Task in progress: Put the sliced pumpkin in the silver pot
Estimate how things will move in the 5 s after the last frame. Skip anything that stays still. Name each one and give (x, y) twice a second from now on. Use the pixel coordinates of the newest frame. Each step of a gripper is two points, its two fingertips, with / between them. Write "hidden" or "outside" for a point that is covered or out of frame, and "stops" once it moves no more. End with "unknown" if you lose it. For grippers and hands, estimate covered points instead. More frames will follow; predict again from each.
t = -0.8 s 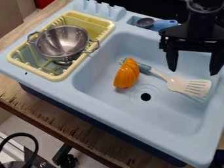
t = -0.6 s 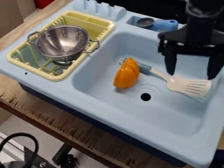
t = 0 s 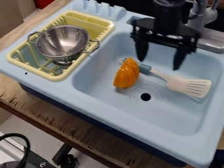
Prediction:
orange sliced pumpkin: (127, 74) (128, 74) (128, 74) (127, 74) (126, 73) (125, 74) (125, 75) (131, 64) (137, 53) (101, 31) (74, 24)
black robot gripper: (141, 61)/(176, 70) (132, 64)/(162, 74) (121, 57)/(148, 69) (115, 57)/(141, 70) (114, 67)/(140, 81) (117, 72)/(139, 83) (118, 73)/(138, 84) (123, 63)/(146, 72) (128, 53)/(155, 60) (92, 30)/(117, 36) (66, 24)/(90, 28)

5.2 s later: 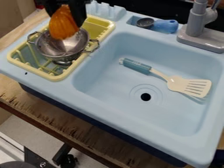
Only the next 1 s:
orange sliced pumpkin: (64, 23) (69, 38) (69, 42)
black robot gripper: (56, 23)/(79, 27) (55, 33)/(81, 34) (55, 37)/(82, 38)

